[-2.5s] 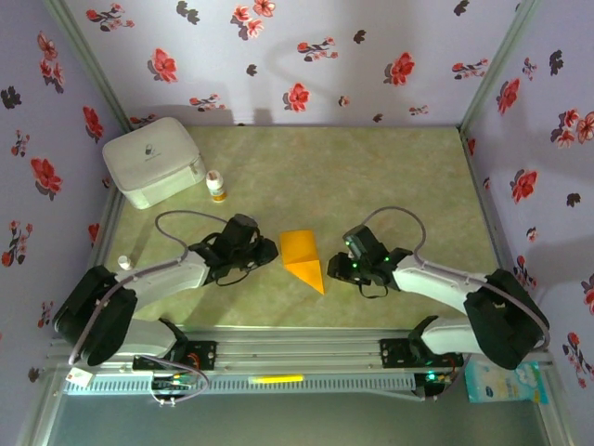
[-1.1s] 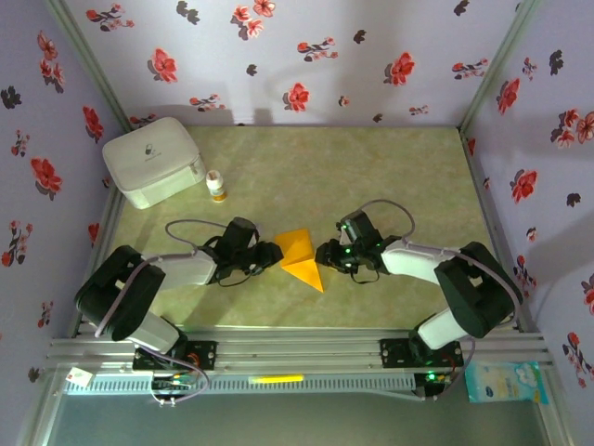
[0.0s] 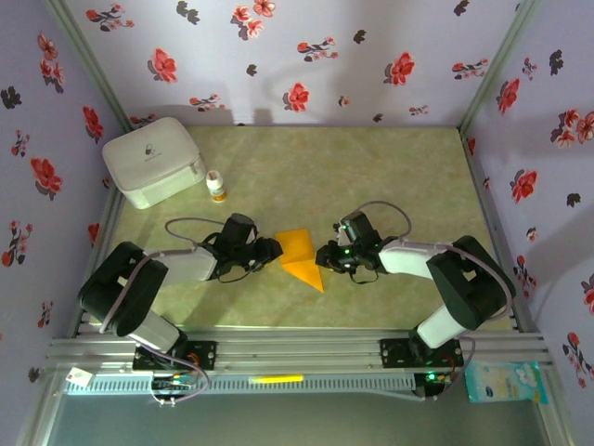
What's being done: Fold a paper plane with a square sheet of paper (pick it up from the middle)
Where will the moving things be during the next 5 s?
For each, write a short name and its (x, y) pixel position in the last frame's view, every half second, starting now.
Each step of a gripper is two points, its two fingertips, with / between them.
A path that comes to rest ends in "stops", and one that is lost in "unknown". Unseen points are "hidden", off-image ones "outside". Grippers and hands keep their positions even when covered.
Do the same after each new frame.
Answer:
robot's left gripper: (275, 257)/(282, 252) (279, 254)/(285, 250) (282, 251)/(286, 248) (286, 245)/(288, 243) (286, 241)/(286, 240) (286, 238)/(286, 238) stops
robot's right gripper: (316, 261)/(321, 263) (319, 261)/(323, 262) (319, 260)/(323, 262) (319, 259)/(324, 261) (330, 248)/(340, 249) (309, 276)/(318, 267) (307, 271)/(315, 262) (311, 268)/(317, 262) stops

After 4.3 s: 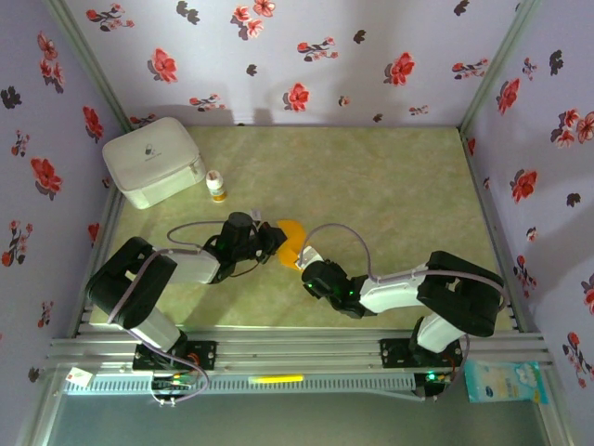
orange folded paper: (295, 248) (295, 248) (291, 252) (286, 251) (284, 251) (284, 250) (285, 250) (286, 249) (287, 248) (285, 249) (282, 251)
robot's left gripper: (288, 237)/(289, 237) (289, 236)/(289, 236) (281, 236)/(284, 232) (267, 236)/(271, 231) (266, 238)/(270, 234) (275, 238)/(276, 237) (281, 238)/(281, 238) (284, 240)/(284, 240) (281, 242)/(281, 242) (279, 252)/(279, 252) (274, 258)/(274, 258)
robot's right gripper: (312, 268)/(316, 264) (313, 267)/(315, 265) (312, 268)/(312, 268) (306, 266)/(306, 266) (301, 267)/(302, 267) stops

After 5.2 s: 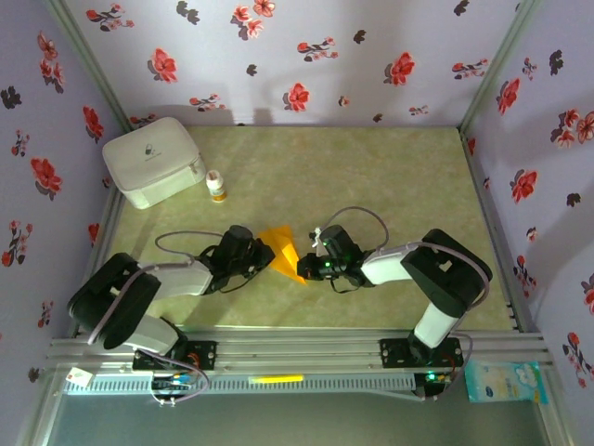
robot's left gripper: (274, 254)/(274, 254) (287, 246)/(287, 246) stops

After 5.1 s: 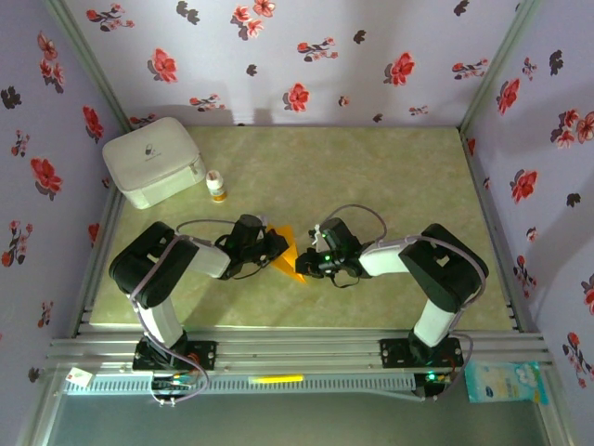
robot's right gripper: (295, 270)/(297, 270) (298, 274)/(299, 274) (299, 277)/(300, 277) (301, 280)/(302, 281) (303, 283)/(303, 283) (304, 283)/(304, 283) (307, 285)/(308, 285) (313, 281)/(314, 281) (292, 264)/(292, 264) (291, 268)/(291, 268) (295, 274)/(295, 274)

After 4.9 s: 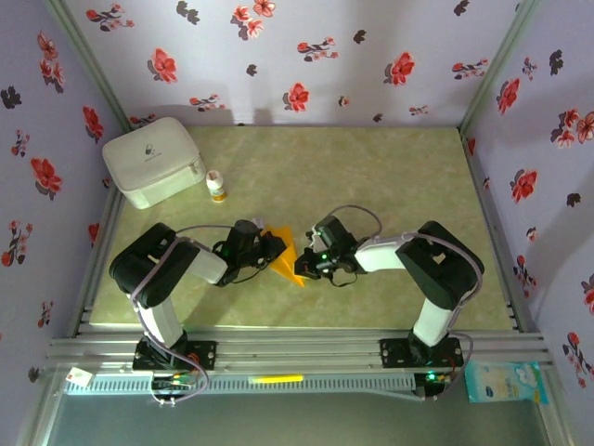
robot's left gripper: (286, 246)/(286, 246) (284, 246)/(284, 246) (293, 255)/(293, 255) stops
robot's right gripper: (295, 273)/(295, 273) (296, 275)/(296, 275) (296, 275)/(297, 275) (297, 275)/(297, 275) (292, 269)/(292, 270) (303, 284)/(303, 284) (303, 274)/(303, 274) (293, 269)/(293, 269) stops

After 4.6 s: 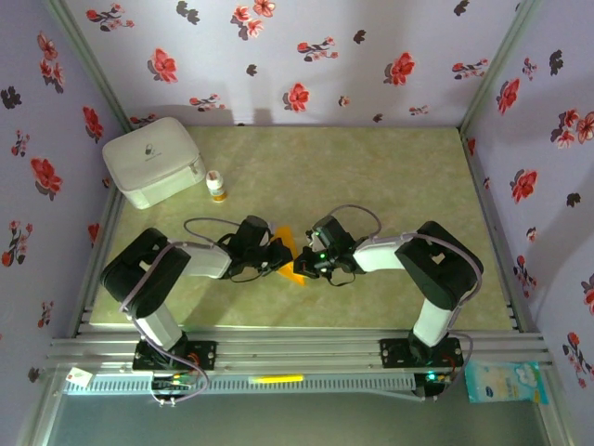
robot's left gripper: (293, 259)/(293, 259) (290, 258)/(290, 257) (282, 248)/(283, 248) (270, 237)/(271, 237) (264, 229)/(264, 229) (255, 220)/(255, 220) (280, 235)/(280, 234) (279, 243)/(279, 243) stops
robot's right gripper: (294, 272)/(294, 272) (294, 271)/(294, 271) (293, 271)/(293, 271) (293, 271)/(293, 271) (293, 271)/(293, 271) (293, 271)/(293, 271) (293, 272)/(293, 272) (288, 266)/(288, 266) (290, 270)/(290, 270) (305, 283)/(309, 284) (305, 279)/(312, 282)

